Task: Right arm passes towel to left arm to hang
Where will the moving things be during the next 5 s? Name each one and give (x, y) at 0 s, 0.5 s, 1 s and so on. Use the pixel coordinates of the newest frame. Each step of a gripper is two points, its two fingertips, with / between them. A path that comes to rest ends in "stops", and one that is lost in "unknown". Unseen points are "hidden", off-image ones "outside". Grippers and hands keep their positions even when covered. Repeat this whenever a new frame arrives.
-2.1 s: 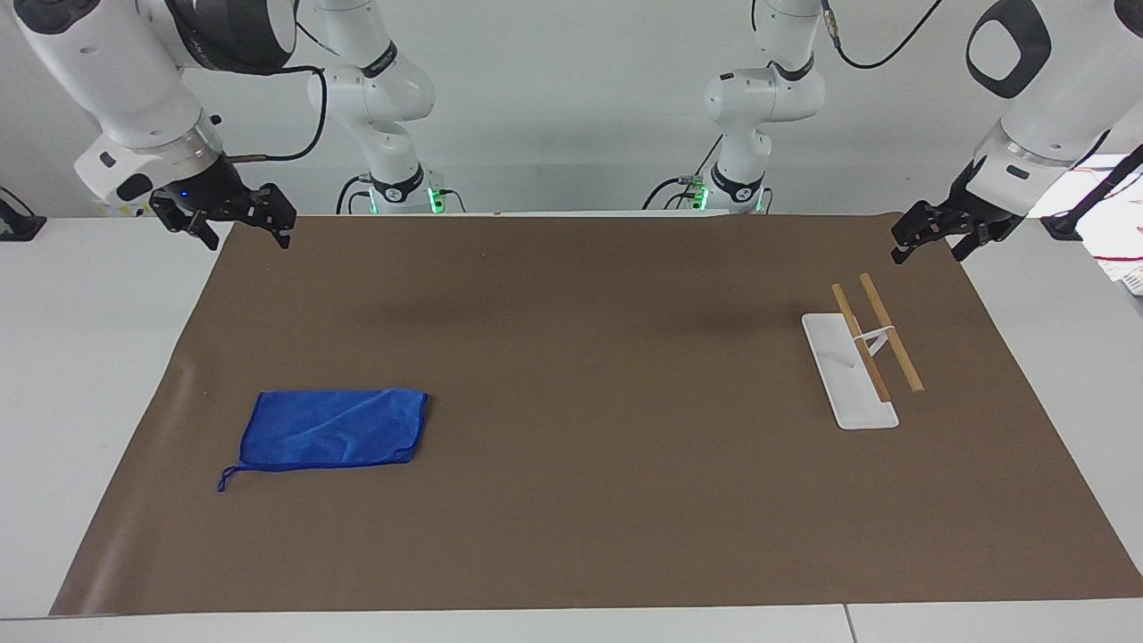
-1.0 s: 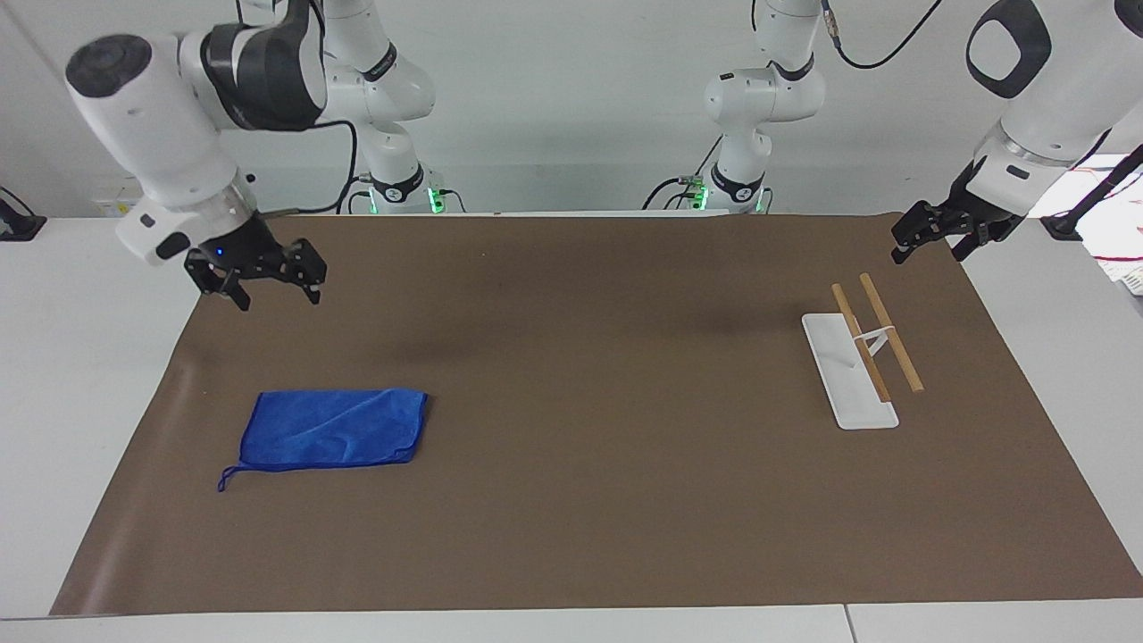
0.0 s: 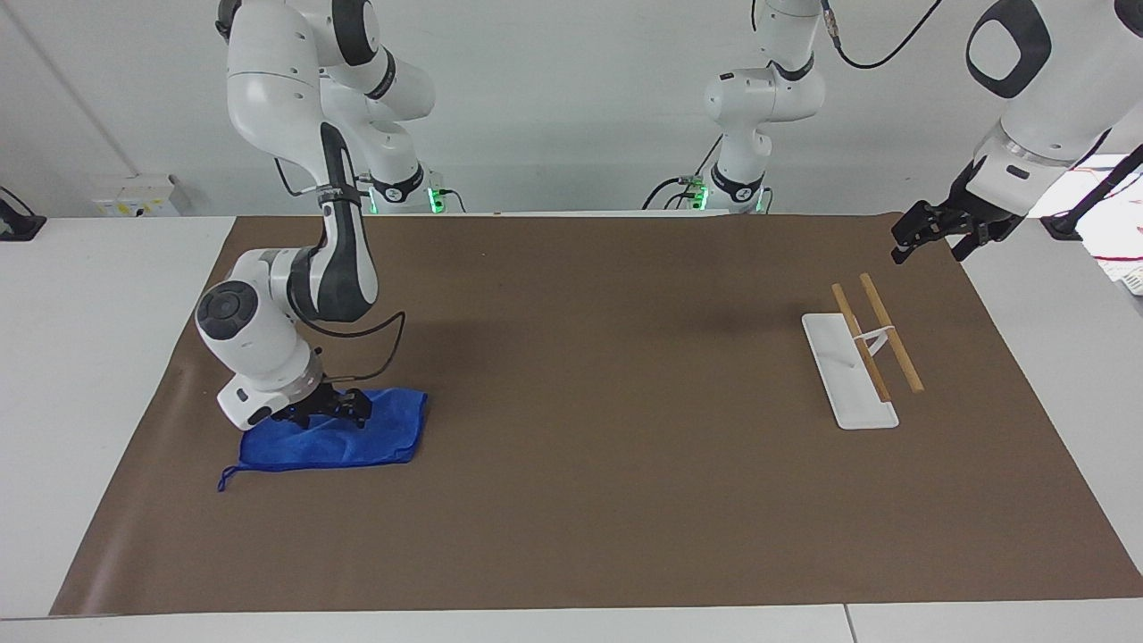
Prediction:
blue towel: (332, 430) (332, 430) (339, 430) (361, 420) (426, 385) (554, 348) (671, 306) (703, 292) stops
robot's left gripper: (900, 259)/(956, 256) (900, 259)/(956, 256) (900, 259)/(956, 256) (900, 259)/(956, 256) (900, 259)/(956, 256) (896, 256)/(952, 254) (843, 266)/(894, 263) (777, 302)/(807, 289) (748, 316)/(764, 297) (731, 316)/(737, 307) (743, 305)/(744, 304)
robot's right gripper: (310, 427)/(361, 426) (319, 428)/(367, 427) (336, 427)/(351, 426) (355, 410)/(357, 410) (432, 373)/(435, 373) (549, 326)/(551, 327) (660, 290)/(661, 292) (702, 273)/(703, 274) (697, 279)/(698, 280) stops

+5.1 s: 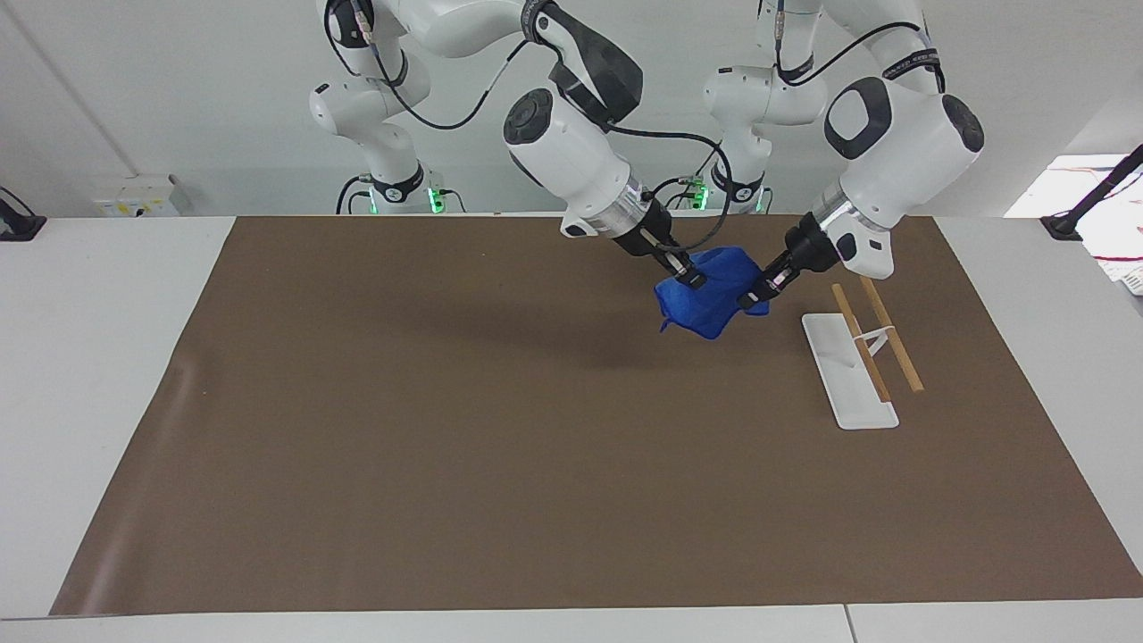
blue towel: (711, 291) (765, 327) (834, 351) (882, 348) (894, 341) (886, 345) (870, 355) stops
robot's left gripper: (746, 304)/(746, 304) (795, 322)/(795, 322) (869, 334)/(869, 333) (947, 322)/(947, 322) (973, 314)/(973, 313) (974, 314)/(974, 313) (995, 318)/(978, 296) (957, 311)/(969, 289) (876, 294)/(920, 283) (887, 256)/(946, 258) (877, 241)/(936, 245)
robot's right gripper: (694, 279)/(698, 285) (601, 312)/(636, 336) (437, 353)/(488, 360) (291, 305)/(353, 308) (248, 233)/(313, 238) (254, 245)/(317, 250) (243, 244)/(306, 249) (243, 243)/(306, 249) (243, 243)/(306, 249) (228, 242)/(290, 249) (228, 242)/(290, 249)

